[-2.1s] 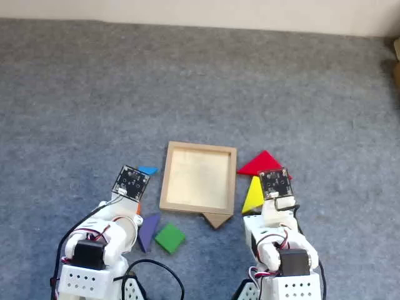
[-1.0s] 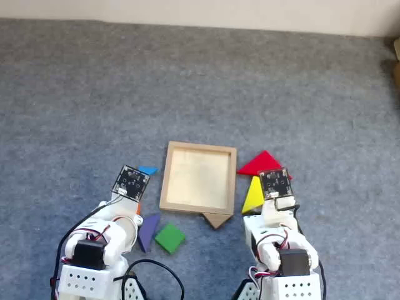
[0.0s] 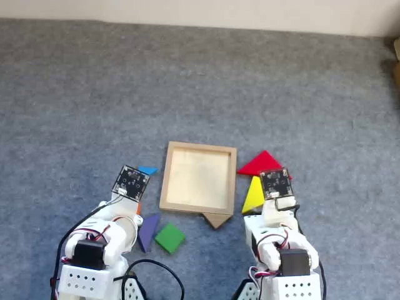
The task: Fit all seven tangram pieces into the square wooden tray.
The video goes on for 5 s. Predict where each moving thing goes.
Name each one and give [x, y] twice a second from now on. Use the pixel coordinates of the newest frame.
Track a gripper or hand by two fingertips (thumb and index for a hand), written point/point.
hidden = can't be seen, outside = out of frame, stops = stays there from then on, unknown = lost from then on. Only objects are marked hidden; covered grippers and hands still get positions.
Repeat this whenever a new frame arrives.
yellow triangle: [262, 193] [262, 193] [262, 193] [262, 193] [262, 193] [262, 193] [267, 195] [271, 198] stops
right gripper: [269, 220]/[276, 219] [296, 219]/[302, 220] [303, 186]/[309, 187] [274, 172]/[281, 172] [261, 177]/[272, 182] [252, 187]/[272, 198] [257, 197]/[278, 196] [263, 201]/[284, 189] [268, 177]/[290, 181] [260, 183]/[282, 194] [257, 187]/[280, 200]

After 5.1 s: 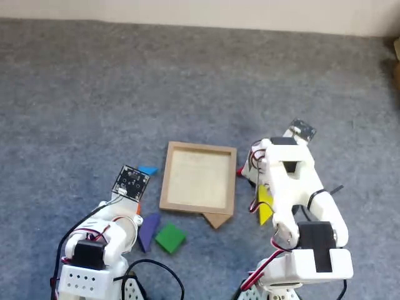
yellow triangle: [271, 198] [271, 198] [271, 198] [272, 200] [271, 201] [261, 191] [246, 186] [230, 181] [218, 178] stops
right gripper: [257, 187]/[280, 200] [257, 187]/[280, 201] [258, 188]/[280, 204] [260, 190]/[281, 205] [260, 192]/[281, 204] [250, 184]/[273, 191] [234, 180]/[257, 184] [218, 177]/[242, 178] [205, 174]/[230, 173] stops

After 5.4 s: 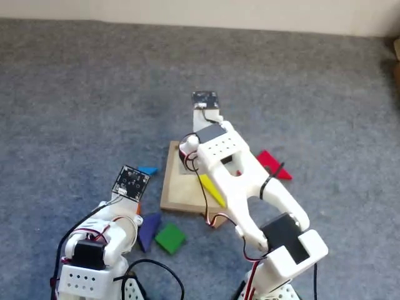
red triangle: [264, 166] [264, 166] [264, 166] [264, 166] hidden hidden [264, 166] [266, 164] [266, 165] [267, 169] [268, 178]
right gripper: [203, 173]/[229, 170] [204, 177]/[230, 173] [212, 174]/[238, 169] [227, 169]/[251, 162] [243, 176]/[264, 162] [252, 179]/[271, 161] [251, 177]/[270, 156] [254, 172]/[273, 153] [254, 176]/[273, 156] [257, 180]/[273, 160] [262, 186]/[276, 167]

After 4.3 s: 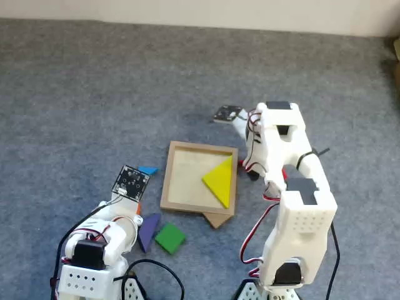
red triangle: [266, 165] [267, 174] [262, 182] [232, 186] [202, 191] [189, 191] [191, 190] [191, 190] [192, 190] stops
right gripper: [254, 178]/[273, 157] [260, 184]/[275, 164] [258, 189]/[270, 170] [228, 194]/[238, 173] [197, 200]/[206, 177] [184, 201]/[193, 177] [185, 198]/[196, 175] [187, 198]/[198, 176] [185, 198]/[198, 177] [183, 197]/[198, 178] [180, 195]/[198, 178]

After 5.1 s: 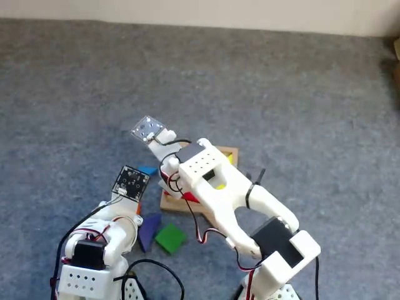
right gripper: [180, 195]/[198, 178] [187, 196]/[204, 178] [194, 190]/[212, 174] [204, 197]/[221, 182] [212, 220]/[230, 205] [216, 235]/[233, 220] [216, 234]/[233, 219] [211, 234]/[227, 218] [208, 235]/[222, 218] stops

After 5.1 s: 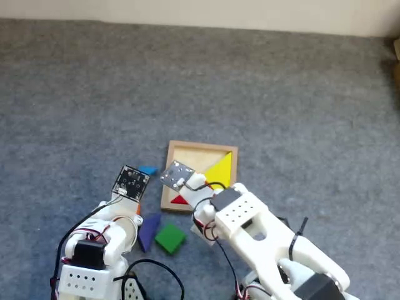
small brown triangle: hidden hidden hidden [256, 264] [256, 265] [256, 267] [256, 267] [256, 266] [247, 249] [249, 244] [249, 244]
right gripper: [209, 232]/[221, 219] [220, 238]/[232, 225] [232, 244]/[243, 231] [243, 250]/[254, 237] [250, 254]/[262, 242] [266, 238]/[279, 227] [299, 206]/[314, 203] [304, 201]/[319, 199] [299, 200]/[314, 197] stops
human hand: outside outside outside outside outside outside outside [241, 268]/[258, 255] [245, 240]/[252, 250] [233, 229]/[238, 249] outside

